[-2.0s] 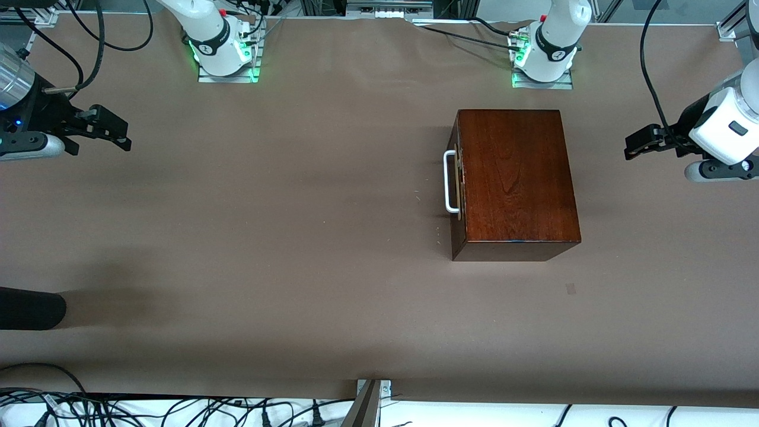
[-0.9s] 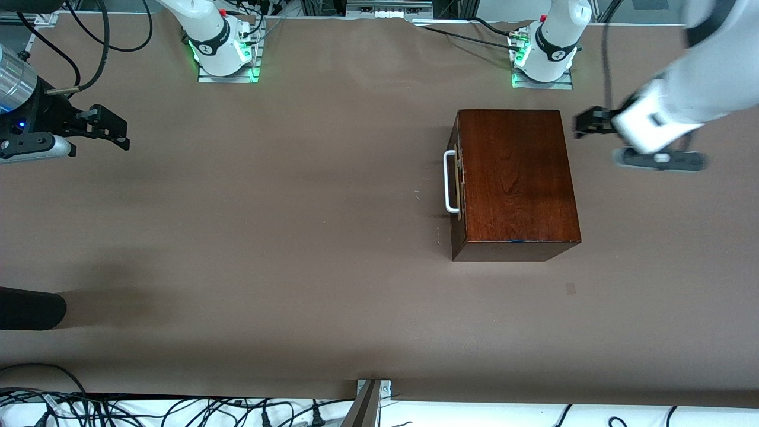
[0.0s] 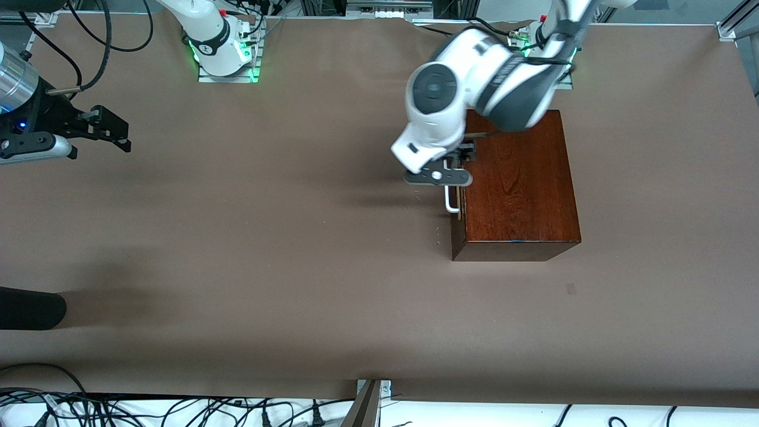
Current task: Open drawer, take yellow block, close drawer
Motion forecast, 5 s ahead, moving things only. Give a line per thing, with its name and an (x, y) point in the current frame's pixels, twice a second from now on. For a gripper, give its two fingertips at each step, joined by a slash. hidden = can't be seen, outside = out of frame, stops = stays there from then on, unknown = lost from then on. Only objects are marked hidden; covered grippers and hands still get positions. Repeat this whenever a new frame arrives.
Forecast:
wooden drawer with white handle: (499, 184) (499, 184) (499, 184) (493, 184) (487, 184) (467, 184) (440, 184) stops
yellow block: hidden hidden hidden hidden (461, 172) (443, 171) (416, 172) stops
robot's left gripper: (421, 159)/(459, 160) (412, 165)/(446, 163) (419, 173)/(451, 171) (416, 177)/(447, 175) (403, 180)/(435, 176) (381, 177)/(413, 174) (352, 174)/(385, 172) (350, 171)/(384, 170) (399, 151)/(440, 150) (543, 170)/(590, 172) (622, 158)/(671, 163)
robot's right gripper: (78, 155)/(127, 149) (78, 154)/(128, 148) (78, 154)/(128, 148) (78, 154)/(128, 148) (78, 153)/(127, 147) (76, 153)/(126, 147) (76, 153)/(125, 147) (73, 154)/(123, 148) (73, 154)/(123, 148) (134, 156)/(181, 143) (267, 159)/(304, 135)

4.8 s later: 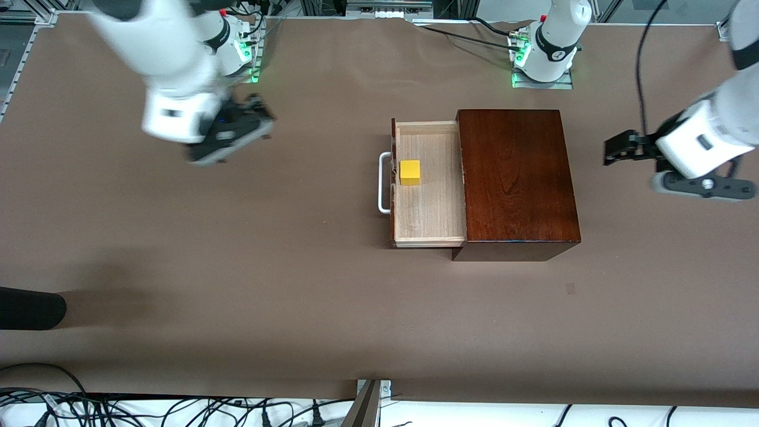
yellow block: (410, 172) (410, 172) (410, 172) (410, 172) (410, 172) (410, 172) (409, 174) (412, 174) (370, 189) (324, 205) (254, 218)
robot's left gripper: (606, 159)/(654, 165) (641, 161)/(692, 163) (638, 156)/(687, 158) (640, 133)/(691, 140) (655, 128)/(706, 134) (652, 127)/(703, 133) (640, 132)/(691, 139) (636, 134)/(687, 142) (633, 135)/(685, 144) (616, 141)/(665, 152) (519, 129)/(556, 151)
robot's right gripper: (222, 159)/(263, 137) (346, 163)/(373, 134) (396, 165)/(410, 136) (413, 169)/(420, 139) (414, 174)/(416, 145) (409, 181)/(410, 152) (411, 185)/(411, 161) (414, 183)/(414, 165) (405, 172)/(407, 153) (326, 203)/(338, 182) (237, 222)/(260, 205)

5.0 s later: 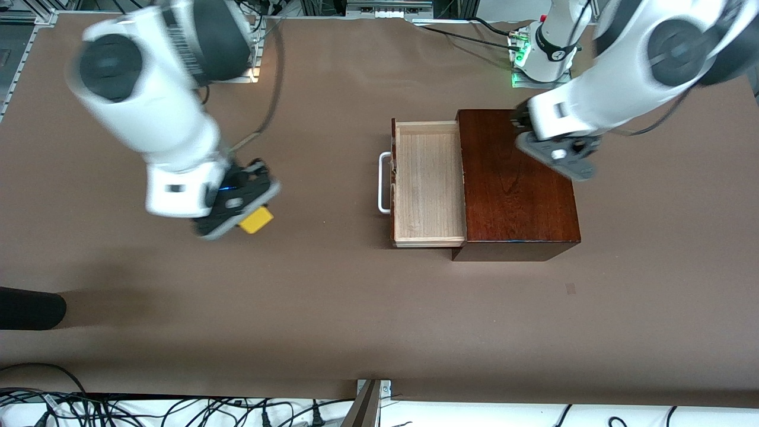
wooden drawer with white handle: (434, 184) (434, 184) (434, 184) (434, 184) (434, 184) (434, 184) (441, 184) (463, 184) (486, 184) (498, 184) (499, 184)
yellow block: (255, 218) (211, 210) (194, 207) (198, 208) (205, 208) (213, 209) stops
robot's left gripper: (522, 129)/(560, 151) (427, 122)/(453, 151) (379, 127)/(398, 159) (353, 144)/(356, 178) (361, 145)/(357, 176) (377, 159)/(373, 190) (383, 159)/(378, 189) (404, 160)/(401, 191) (432, 170)/(433, 203) (441, 176)/(444, 209) (426, 184)/(436, 219)
robot's right gripper: (239, 222)/(262, 205) (184, 216)/(208, 208) (175, 209)/(196, 205) (188, 210)/(207, 207) (191, 210)/(210, 207) (203, 212)/(222, 210) (206, 211)/(224, 209) (196, 213)/(228, 209) (168, 211)/(205, 208) (115, 181)/(158, 177) (87, 168)/(131, 164)

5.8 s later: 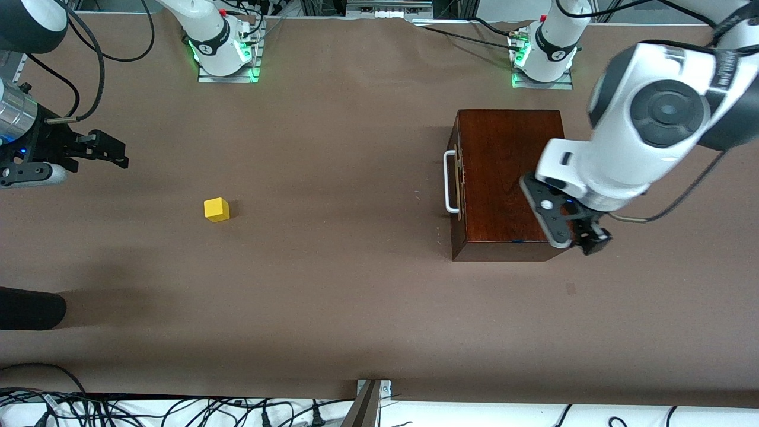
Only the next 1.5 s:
robot's left gripper: (553, 203)/(575, 244) (594, 206)/(634, 239) (645, 177)/(697, 181) (644, 145)/(694, 143)

